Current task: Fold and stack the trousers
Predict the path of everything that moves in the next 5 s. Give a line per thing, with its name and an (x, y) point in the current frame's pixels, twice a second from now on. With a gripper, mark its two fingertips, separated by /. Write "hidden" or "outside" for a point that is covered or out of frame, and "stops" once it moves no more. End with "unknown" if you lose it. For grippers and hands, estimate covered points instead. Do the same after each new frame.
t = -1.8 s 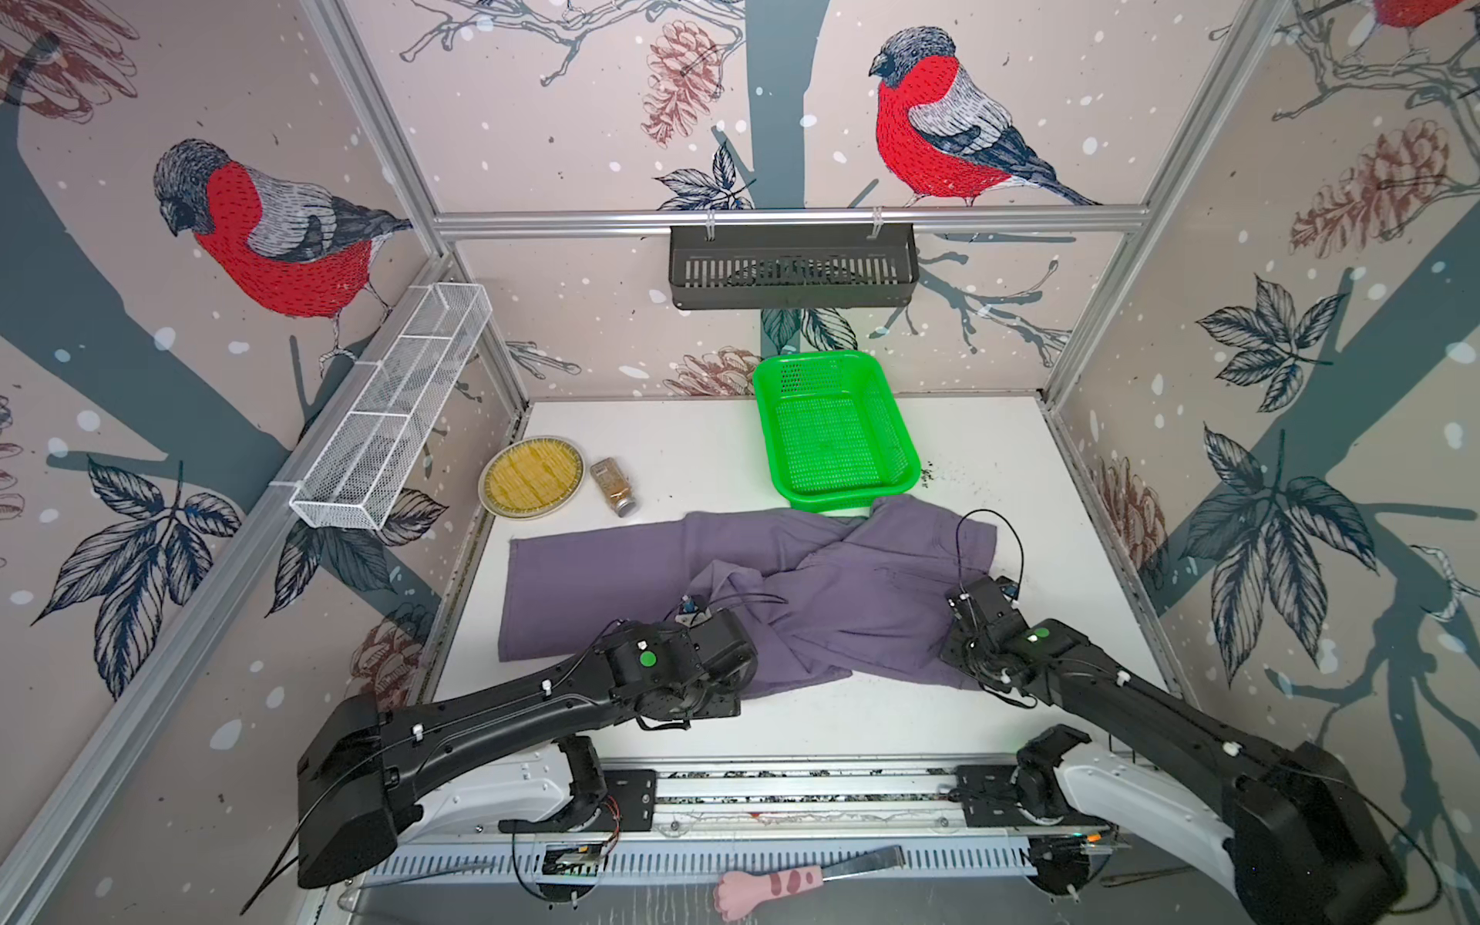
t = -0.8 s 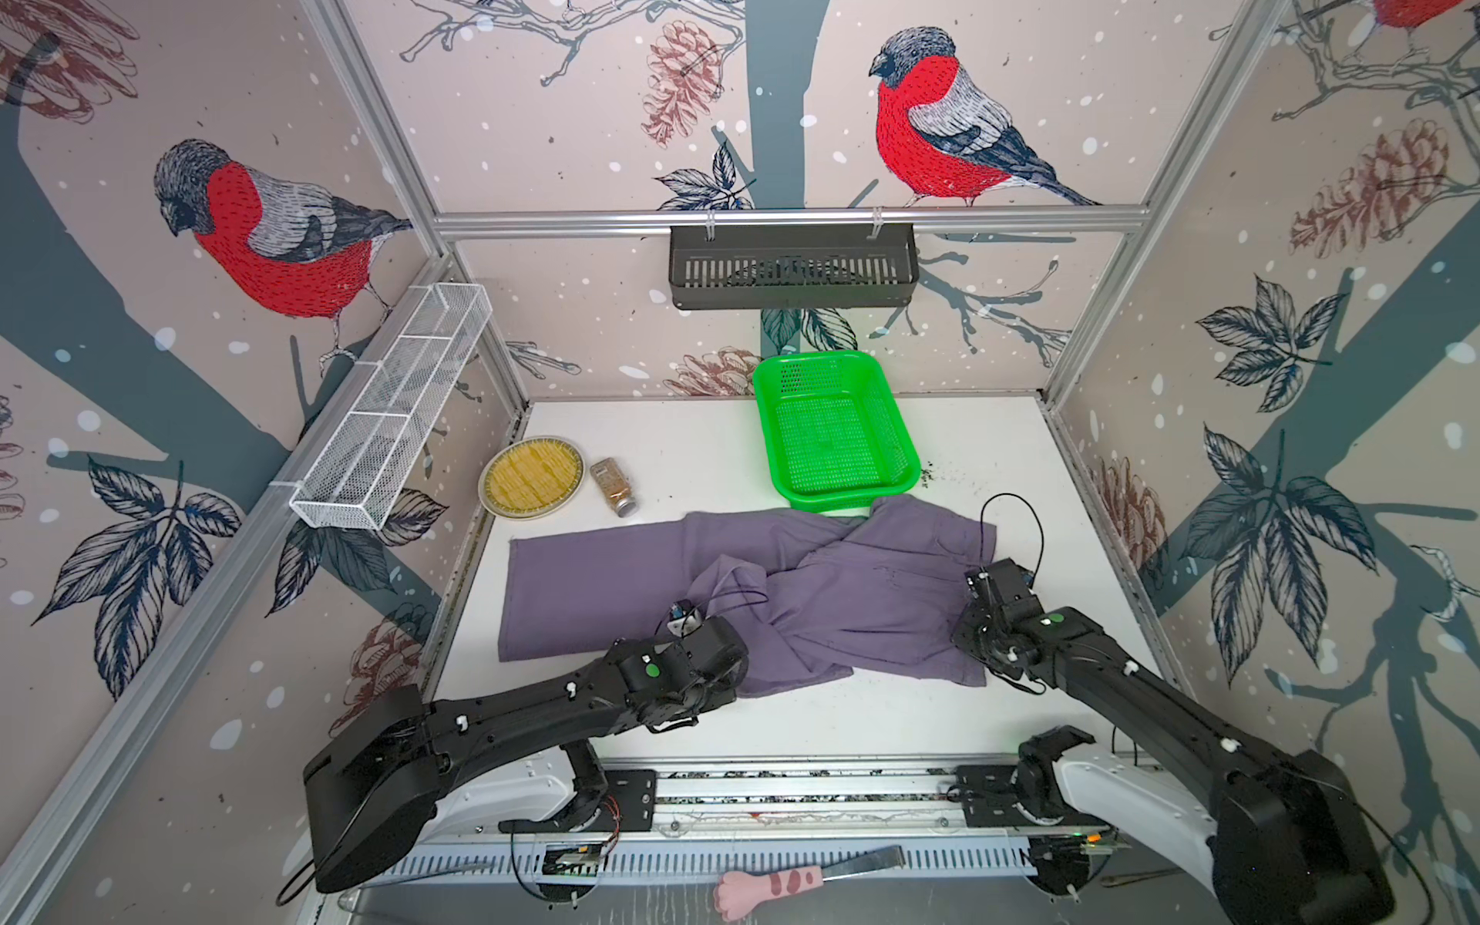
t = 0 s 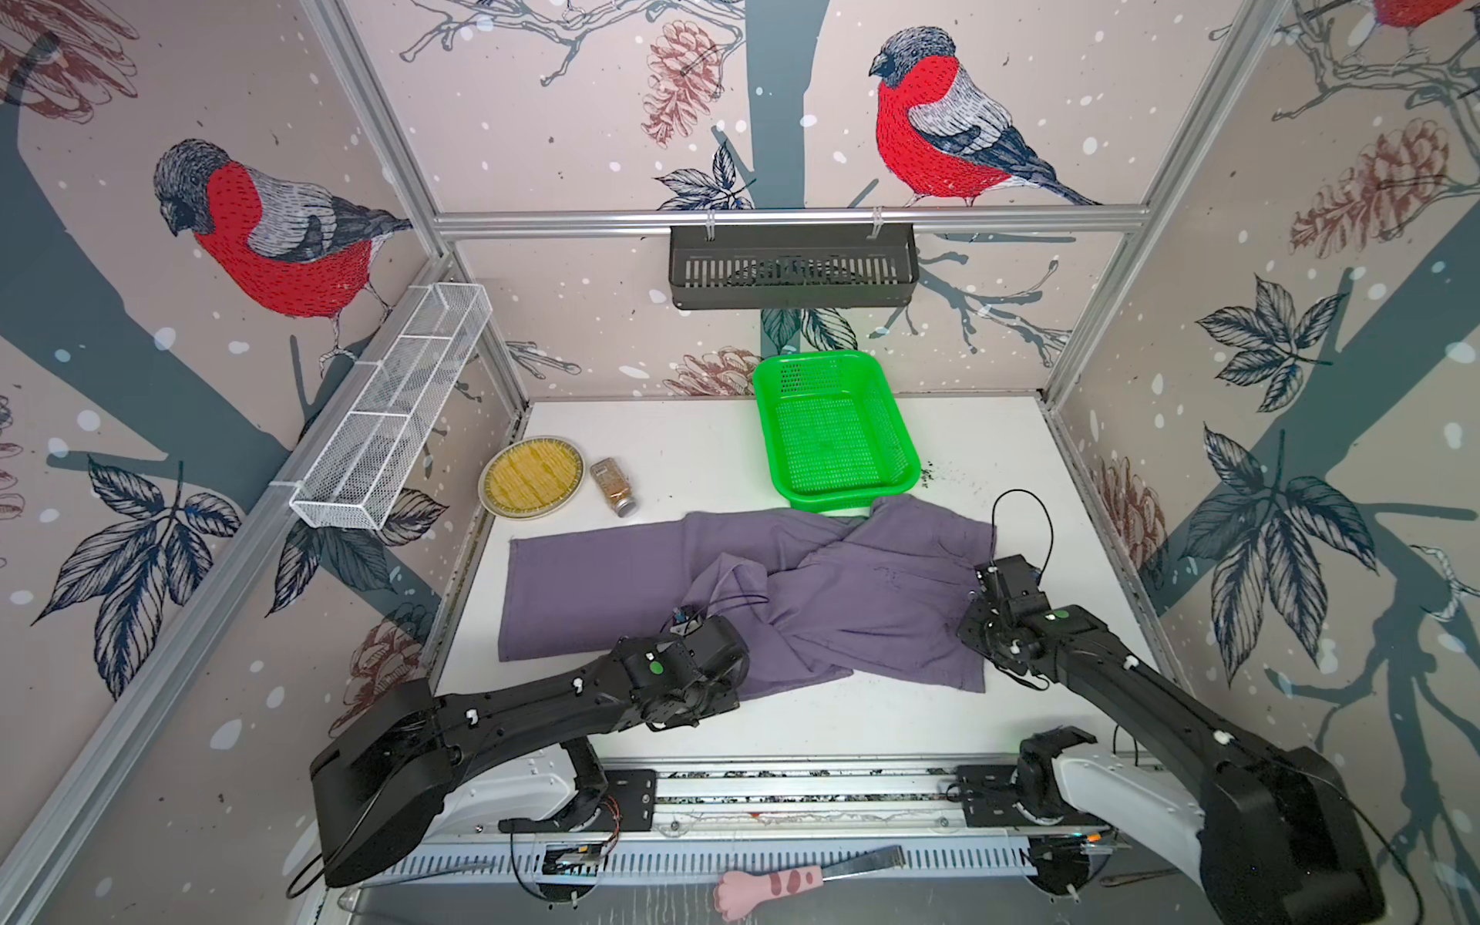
purple trousers: (758, 594) (758, 594) (761, 591) (763, 590) (765, 588) (781, 586) (807, 587) stops
robot's left gripper: (706, 700)/(734, 691) (728, 685)/(730, 685) (655, 617)/(657, 617) (578, 576)/(580, 575) (559, 575)/(562, 573) (529, 573)/(531, 572) (523, 579)/(525, 577) (595, 614)/(597, 612) (630, 639)/(631, 637) (620, 634)/(622, 632) (588, 622)/(589, 621)
robot's right gripper: (971, 631)/(984, 639) (971, 632)/(980, 638) (987, 618)/(988, 619) (958, 613)/(989, 631) (960, 652)/(979, 663) (1025, 622)/(1028, 625) (1063, 596)/(1066, 599) (1069, 555)/(1072, 558) (1050, 573)/(1053, 576) (1052, 567)/(1055, 570) (1046, 561)/(1049, 564)

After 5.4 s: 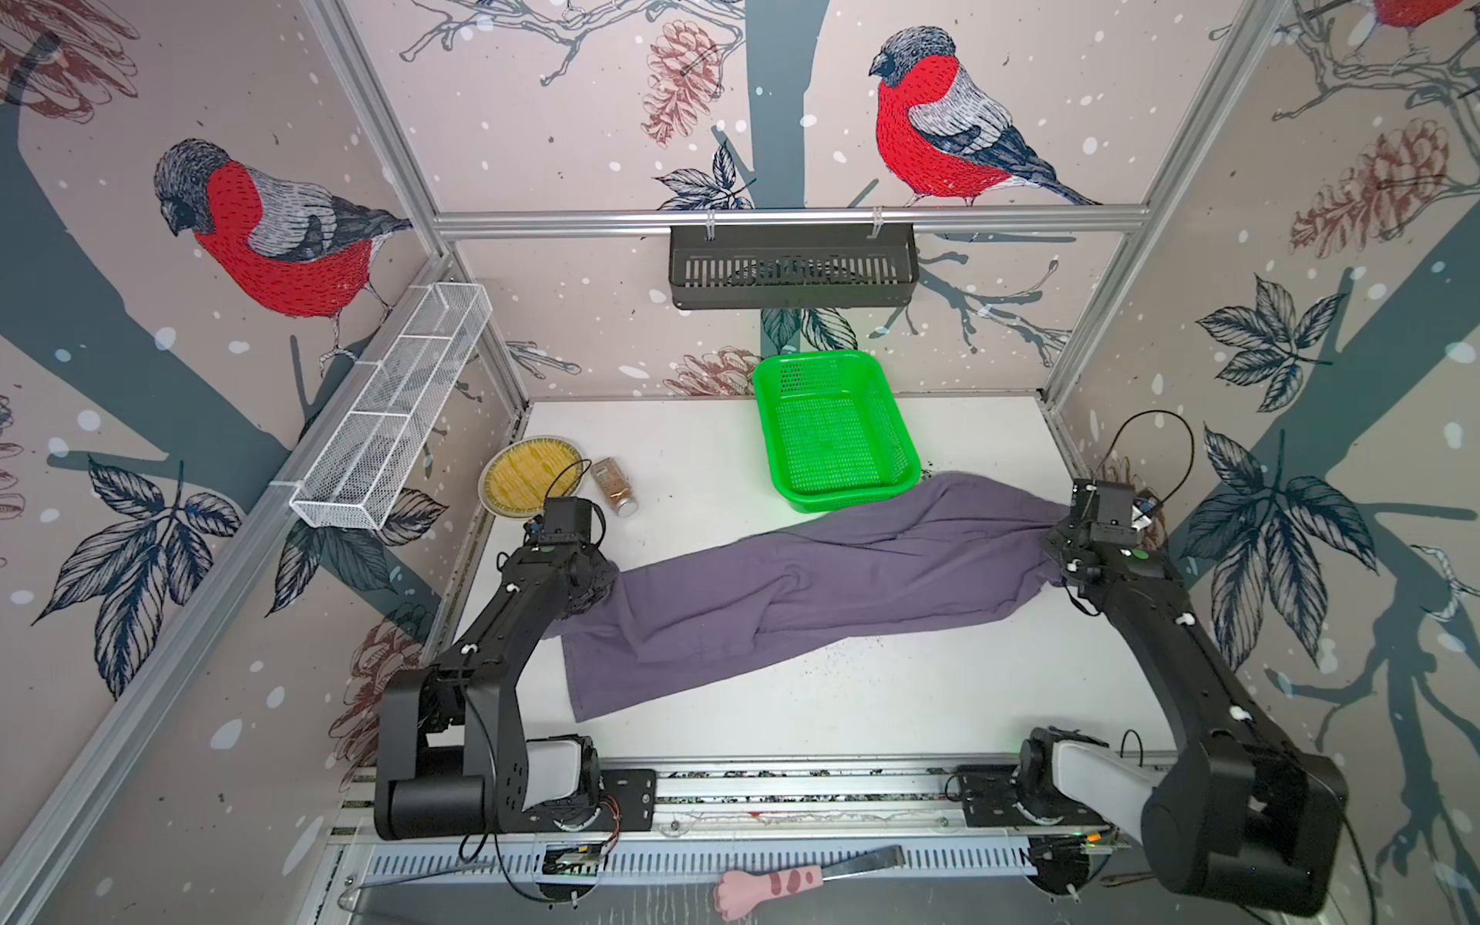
purple trousers: (812, 585) (789, 576) (827, 591) (839, 597) (853, 597) (867, 594) (869, 592) (839, 587) stops
robot's left gripper: (584, 586)/(586, 584) (511, 518)/(513, 517) (524, 586)/(526, 584) (565, 656)/(567, 654) (587, 656)/(589, 654) (623, 650)/(624, 649) (623, 636)/(625, 634) (586, 606)/(587, 605) (560, 570)/(562, 568) (512, 563)/(515, 562) (511, 556)/(513, 555)
robot's right gripper: (1075, 548)/(1078, 550) (1093, 543)/(1096, 546) (1129, 553)/(1131, 556) (1112, 543)/(1134, 567) (1010, 498)/(1048, 523) (879, 564)/(913, 566) (843, 614)/(875, 605) (807, 637)/(838, 623) (784, 639)/(811, 612) (764, 698)/(777, 668) (783, 682)/(795, 659)

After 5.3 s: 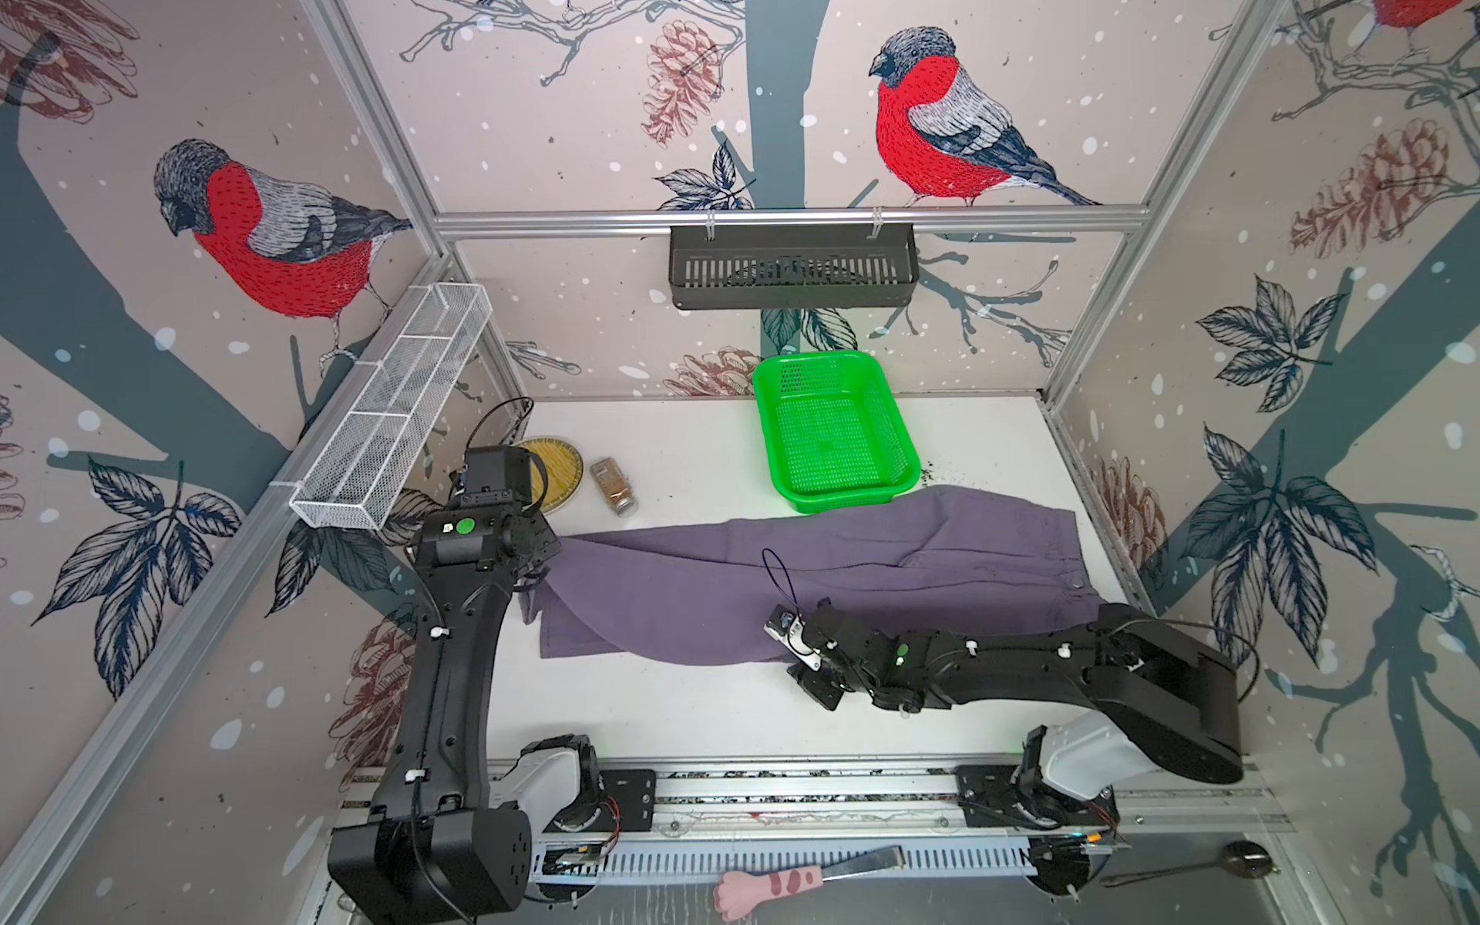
purple trousers: (832, 585) (832, 585) (832, 585) (832, 585) (832, 585) (832, 595) (830, 610) (823, 620) stops
robot's left gripper: (515, 554)/(517, 553) (522, 556)/(524, 555) (530, 557)/(532, 556) (538, 560)/(540, 559) (542, 556)/(544, 555) (525, 550)/(527, 549) (518, 595)/(520, 594) (521, 623)/(524, 622) (542, 595)/(544, 594) (559, 591)/(569, 586) (531, 579)/(557, 566)
robot's right gripper: (790, 672)/(803, 649) (780, 658)/(794, 636) (751, 653)/(766, 628) (750, 657)/(756, 646) (755, 656)/(756, 654) (772, 692)/(772, 690) (776, 740)/(776, 738) (777, 740)/(779, 732) (775, 705)/(783, 685) (780, 671)/(793, 651) (791, 637)/(806, 618)

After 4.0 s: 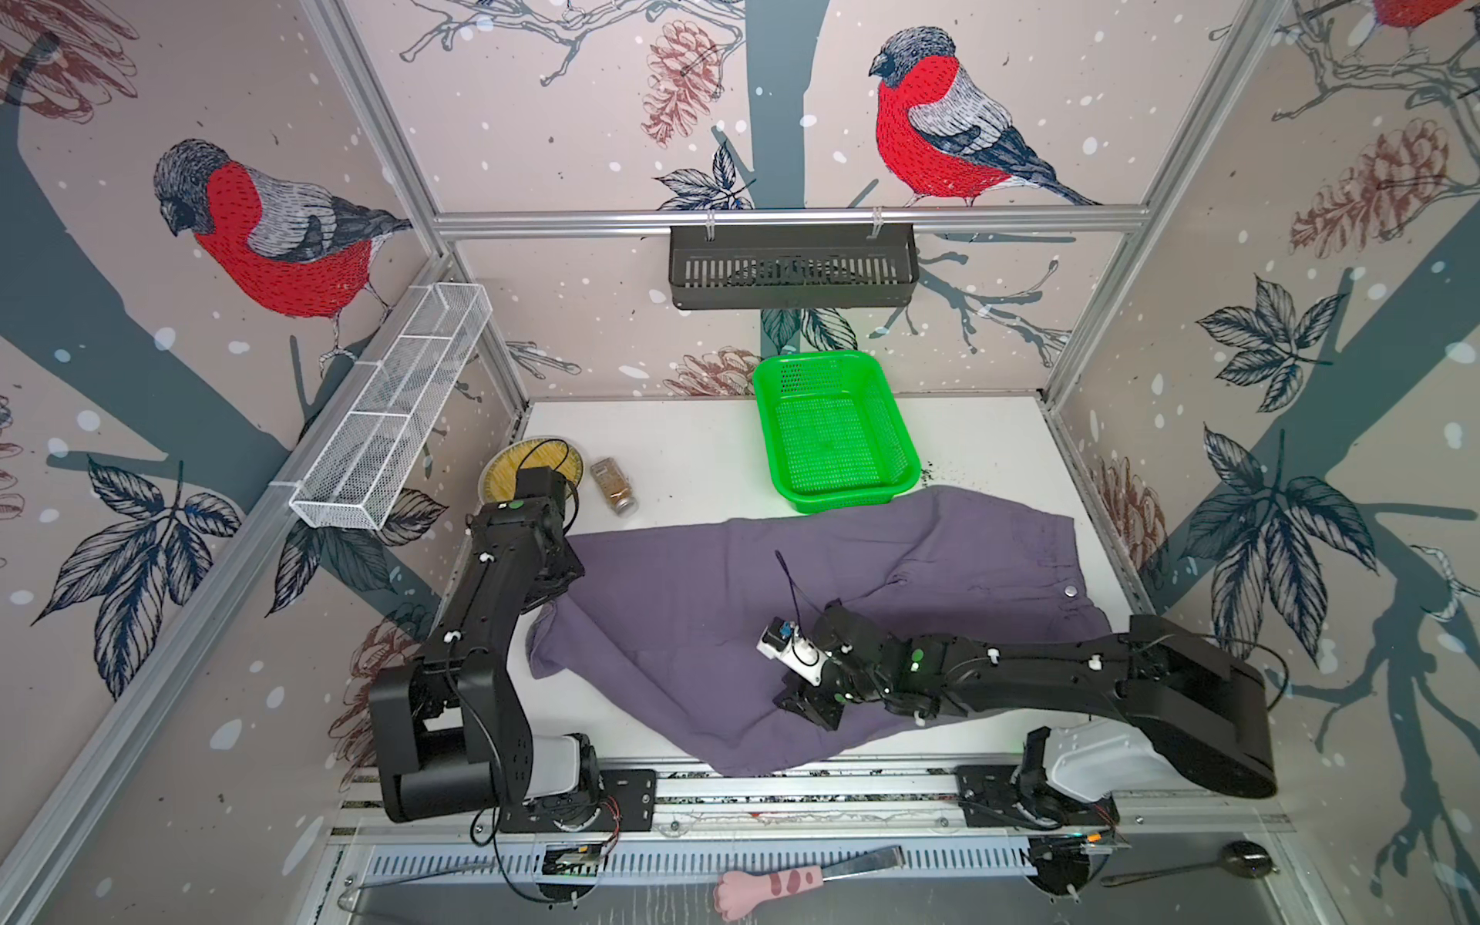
robot's left gripper: (542, 595)/(544, 594) (559, 591)/(569, 586) (531, 579)/(557, 566) (518, 647)/(536, 622) (543, 644)/(548, 634) (512, 620)/(512, 619) (496, 687)/(496, 685) (445, 687)/(454, 650) (518, 673)/(533, 639) (562, 670)/(572, 649) (563, 645)/(571, 628)
robot's right gripper: (775, 705)/(783, 685) (780, 671)/(793, 651) (791, 637)/(806, 618) (798, 617)/(816, 597) (798, 618)/(816, 597) (803, 616)/(821, 596) (807, 614)/(827, 594) (816, 602)/(841, 582) (796, 636)/(816, 617) (786, 649)/(804, 632) (796, 632)/(816, 615)

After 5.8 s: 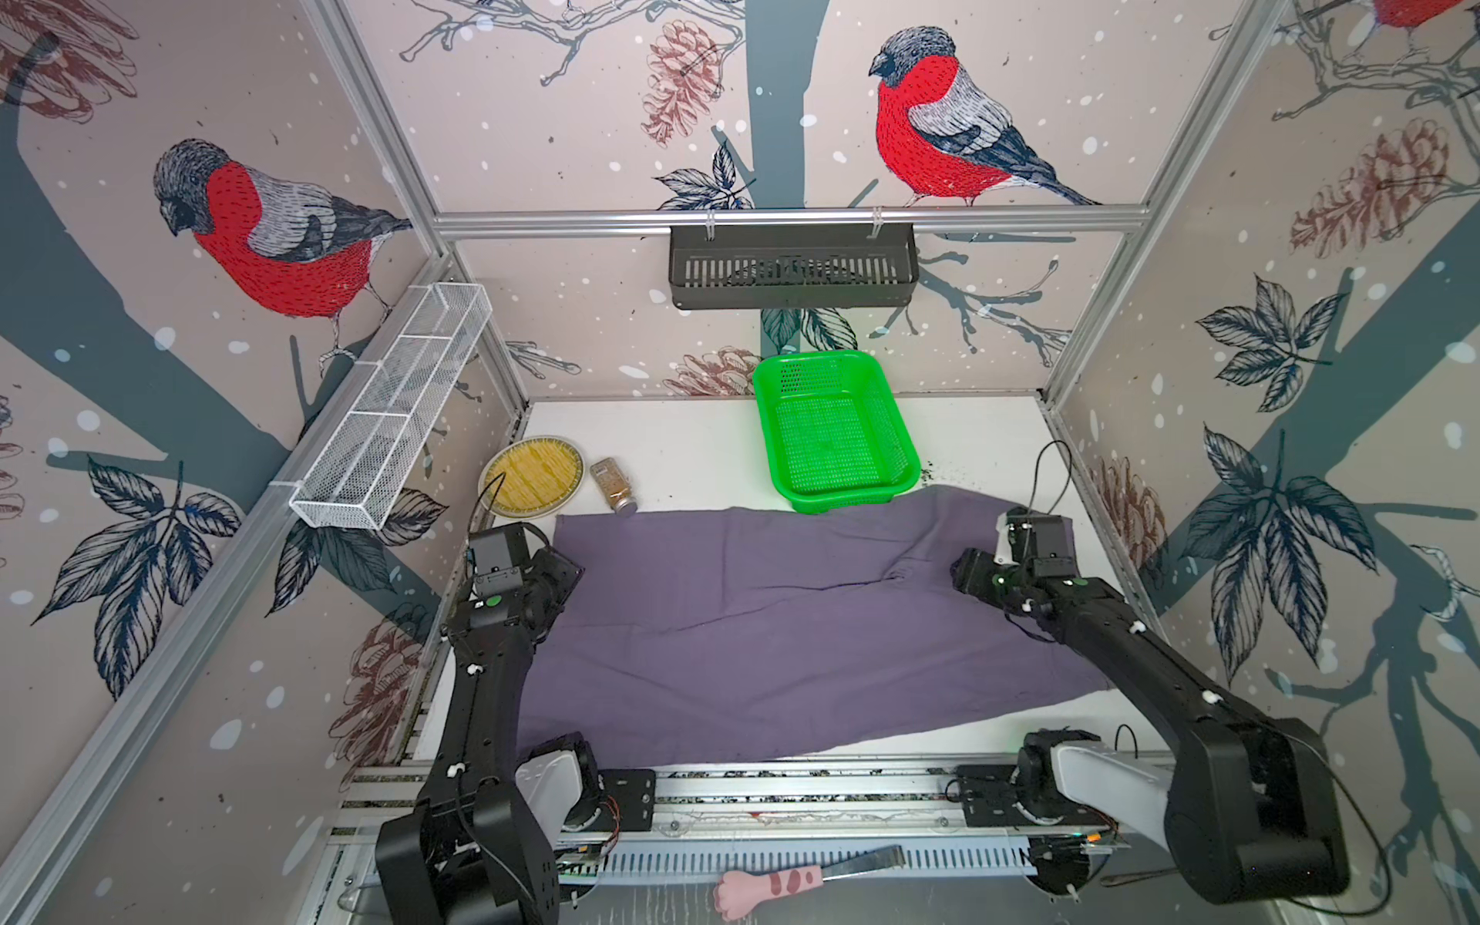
robot's left gripper: (554, 592)/(574, 562) (573, 574)/(595, 548) (572, 558)/(593, 531) (554, 539)/(570, 514) (568, 525)/(582, 507) (571, 525)/(573, 523) (564, 532)/(572, 525) (563, 526)/(582, 510) (564, 528)/(581, 516) (567, 518)/(567, 517) (557, 512)/(558, 511)
robot's right gripper: (951, 569)/(984, 583) (1009, 615)/(1040, 649) (1026, 592)/(1061, 630) (1027, 507)/(1070, 535) (1026, 495)/(1073, 522) (1030, 492)/(1076, 519) (1031, 491)/(1075, 519) (1025, 493)/(1068, 520) (1019, 491)/(1060, 518) (1019, 490)/(1059, 517) (1042, 498)/(1072, 529)

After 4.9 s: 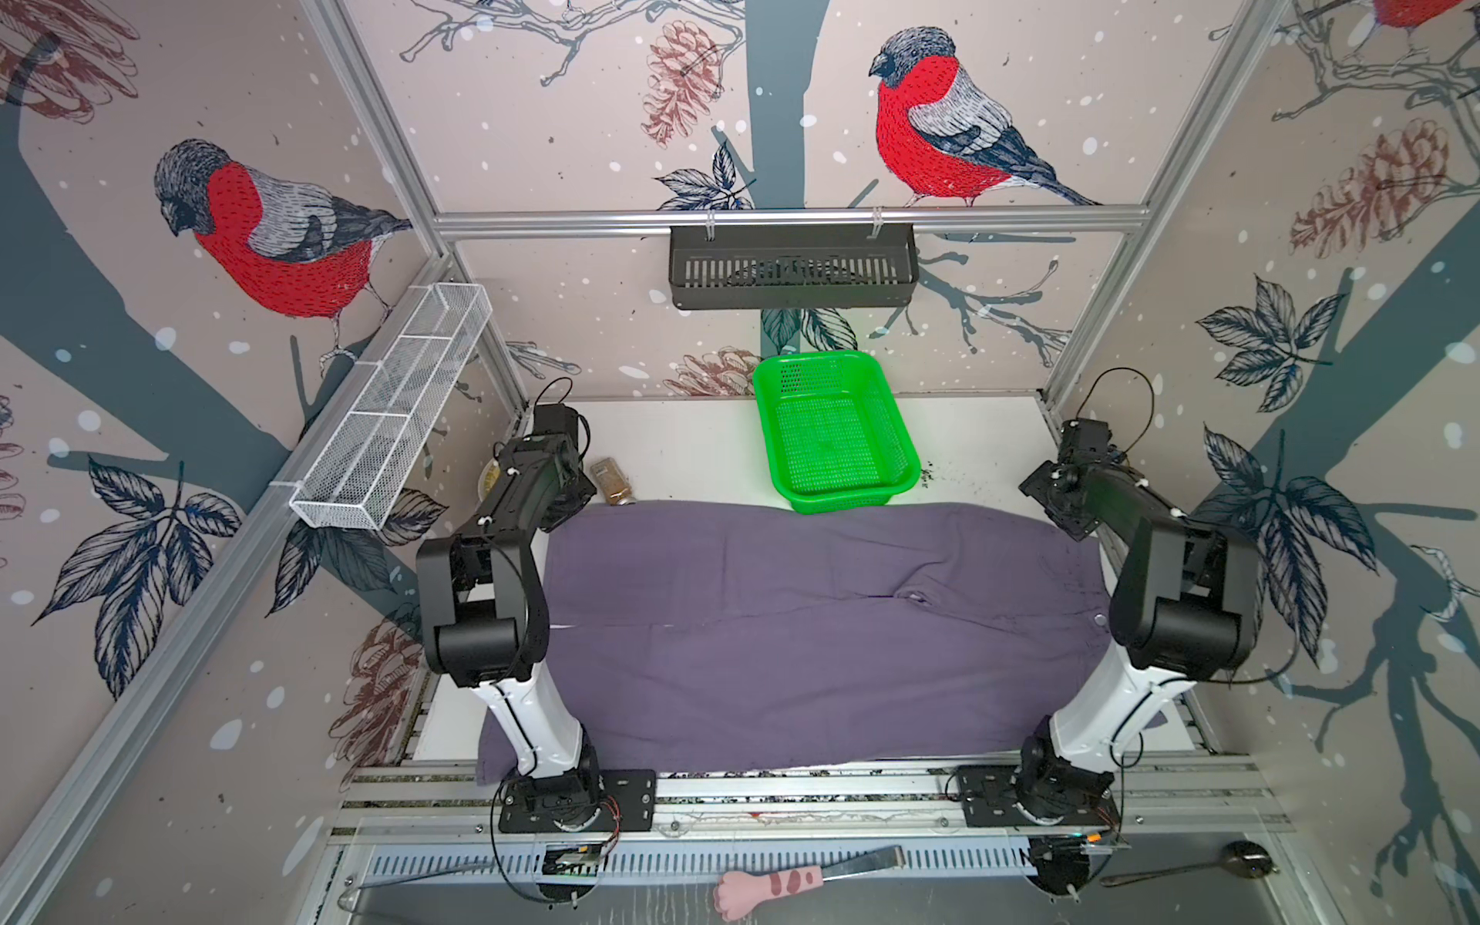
purple trousers: (816, 636) (816, 636) (816, 636) (816, 636) (816, 636) (816, 638) (812, 627) (805, 620) (801, 598) (797, 581) (793, 573)
robot's left gripper: (561, 512)/(561, 512) (555, 520)/(555, 519) (552, 521)/(553, 521) (552, 524)/(553, 524) (551, 524)/(552, 523) (548, 522)/(549, 521) (538, 516)/(539, 515) (485, 537)/(486, 536) (479, 478)/(480, 478) (486, 480)/(487, 479) (489, 468)/(490, 467)
robot's right gripper: (1038, 491)/(1073, 523) (1041, 503)/(1064, 533) (1041, 514)/(1066, 544) (1040, 510)/(1060, 536) (1035, 518)/(1054, 540) (1054, 531)/(1056, 533) (1047, 486)/(1049, 488) (1073, 490)/(1075, 493) (1073, 452)/(1074, 455) (1063, 427)/(1064, 429) (1036, 413)/(1038, 415)

